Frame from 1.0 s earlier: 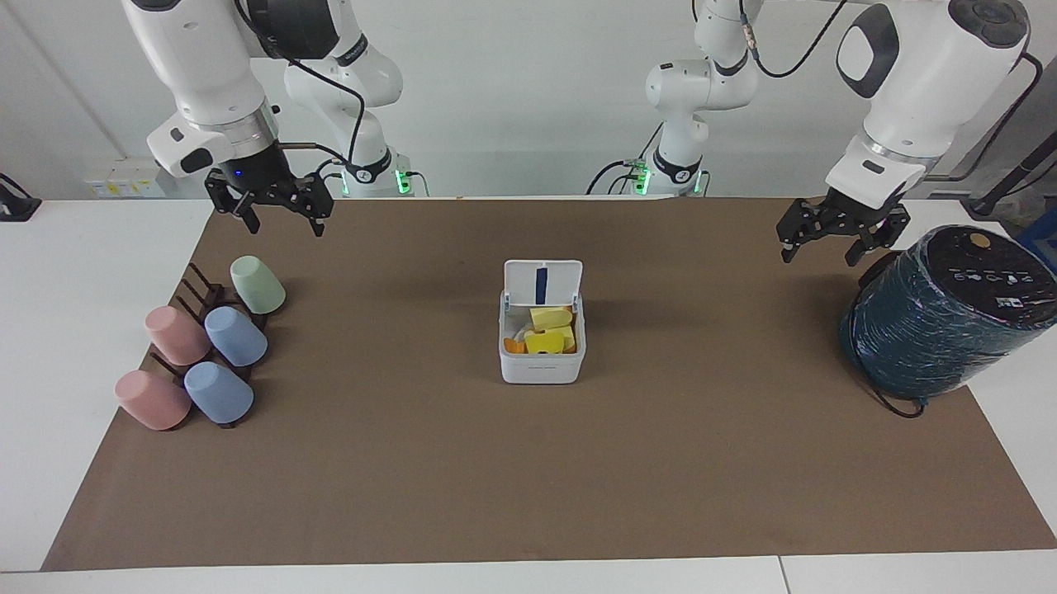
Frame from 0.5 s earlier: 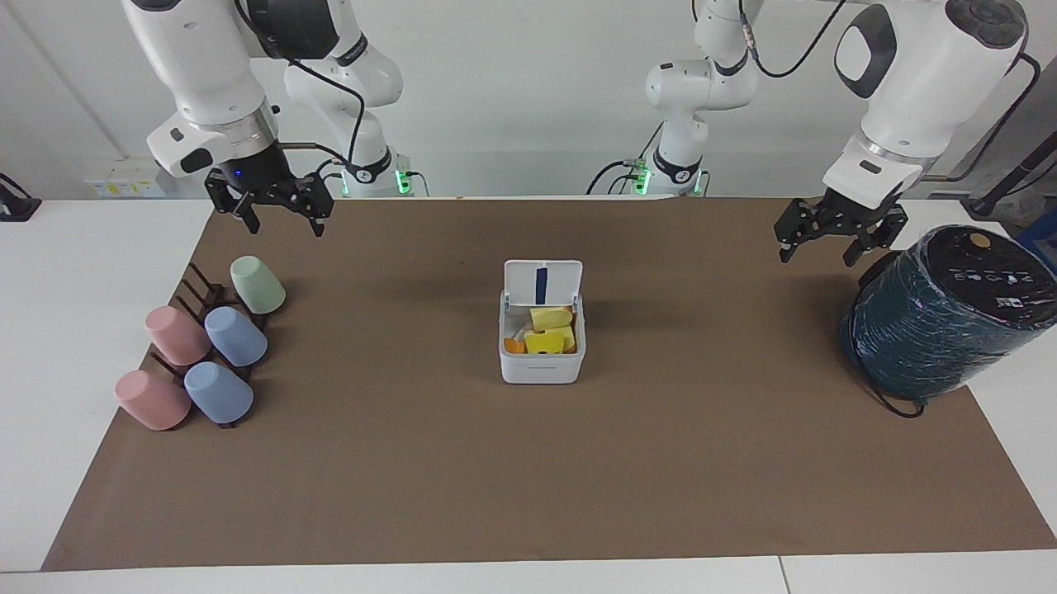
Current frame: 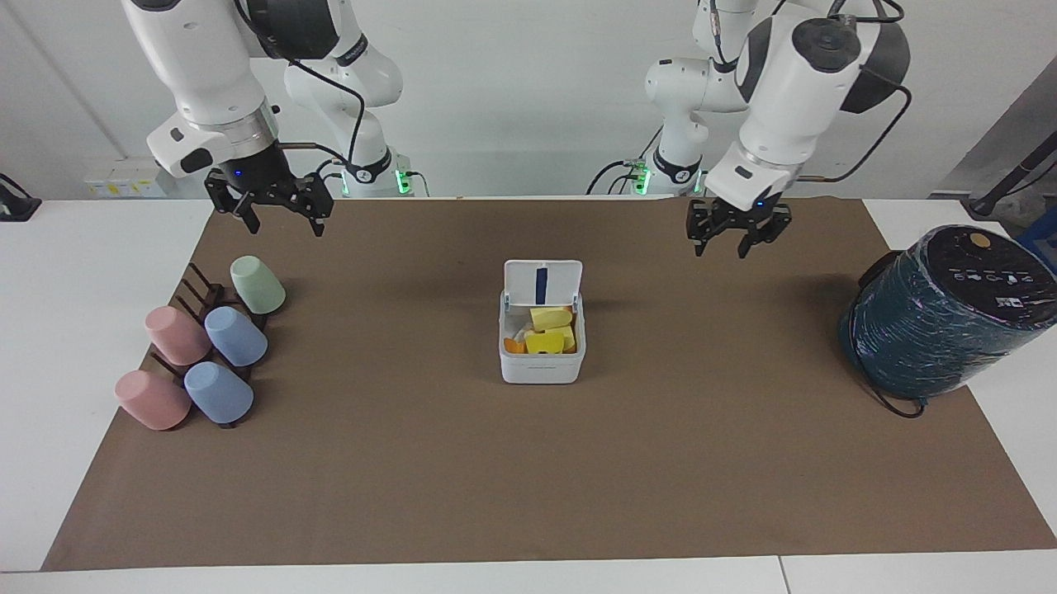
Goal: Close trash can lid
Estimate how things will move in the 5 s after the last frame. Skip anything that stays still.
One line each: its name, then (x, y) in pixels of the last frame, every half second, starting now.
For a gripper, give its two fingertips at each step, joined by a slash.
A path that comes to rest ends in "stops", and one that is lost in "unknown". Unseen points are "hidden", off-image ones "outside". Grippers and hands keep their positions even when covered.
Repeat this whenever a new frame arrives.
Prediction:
white trash can lid: (542, 282) (542, 282) (542, 285) (542, 293) (542, 305) (542, 320) stops
right gripper: (699, 254)/(742, 256) (616, 241)/(631, 242) (559, 245)/(570, 247) (541, 284)/(547, 285) (540, 308)/(545, 308) (530, 333)/(535, 334) (530, 333)/(535, 335) (532, 336)/(536, 336) (591, 322)/(596, 322) (678, 289)/(683, 289) (781, 250)/(795, 251)

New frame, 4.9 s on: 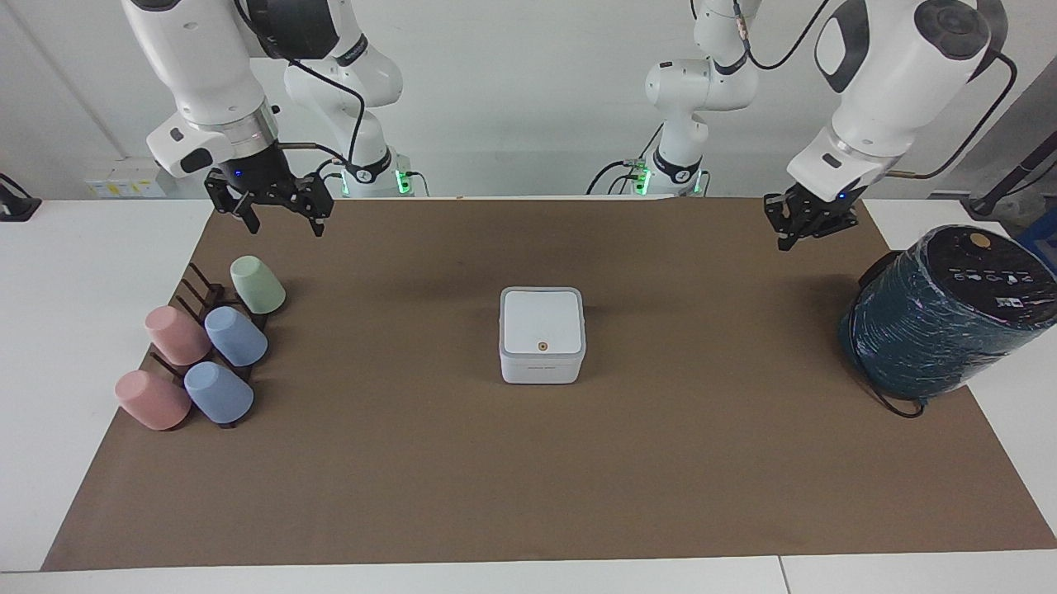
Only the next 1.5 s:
right gripper: (781, 249)/(786, 249) (781, 251)/(825, 256) (773, 261)/(840, 269) (770, 264)/(834, 271)

